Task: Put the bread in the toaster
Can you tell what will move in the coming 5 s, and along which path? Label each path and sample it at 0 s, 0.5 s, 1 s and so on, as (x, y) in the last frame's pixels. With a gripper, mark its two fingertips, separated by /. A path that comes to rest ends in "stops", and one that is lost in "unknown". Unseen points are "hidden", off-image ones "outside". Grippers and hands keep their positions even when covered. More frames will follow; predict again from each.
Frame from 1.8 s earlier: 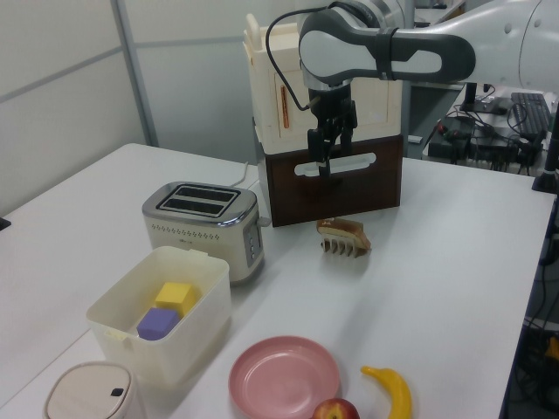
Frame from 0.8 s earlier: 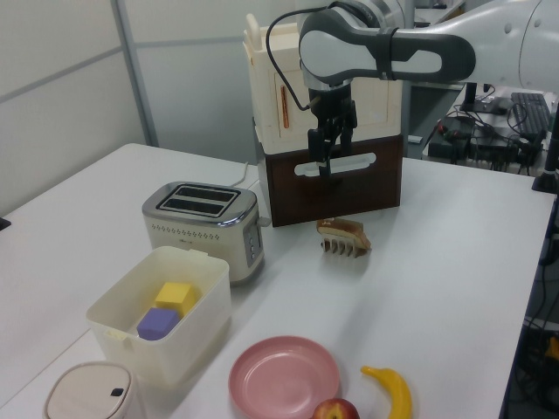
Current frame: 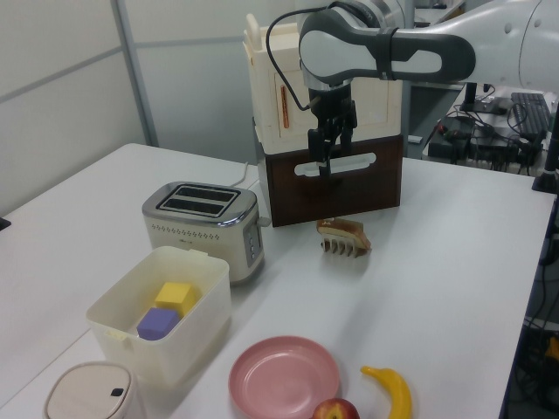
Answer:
gripper: (346, 153)/(326, 174) (346, 153)/(326, 174) (346, 153)/(326, 174) (347, 152)/(327, 173) (353, 151)/(333, 172) (353, 181)/(334, 202) (348, 201)/(331, 222) (348, 211)/(338, 226) (349, 214)/(339, 230) stops

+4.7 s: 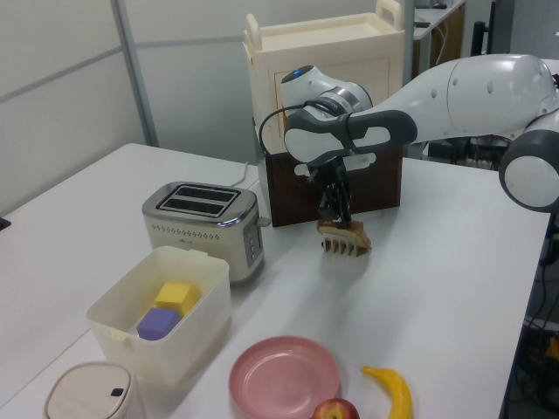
slice of bread: (344, 237) (344, 237) (344, 237) (344, 237) (342, 232) (337, 219) (317, 193) (268, 170) (219, 146) (204, 164) (214, 178)
gripper: (347, 220)/(342, 227) (349, 211)/(337, 231) (350, 215)/(337, 235) (347, 226)/(344, 231) (345, 221)/(342, 226) (343, 201)/(340, 207) (329, 176)/(326, 181) (281, 159)/(275, 163) (228, 135)/(221, 138) (218, 153)/(212, 154) (230, 178)/(226, 181)

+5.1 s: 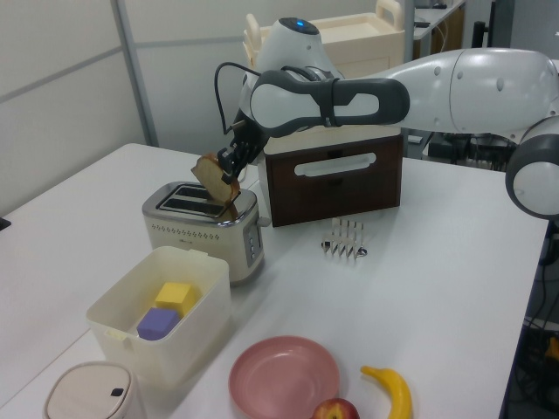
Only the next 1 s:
slice of bread: (216, 180) (209, 188) (205, 192)
gripper: (232, 178)/(227, 180) (244, 169)/(230, 175) (256, 165)/(238, 173)

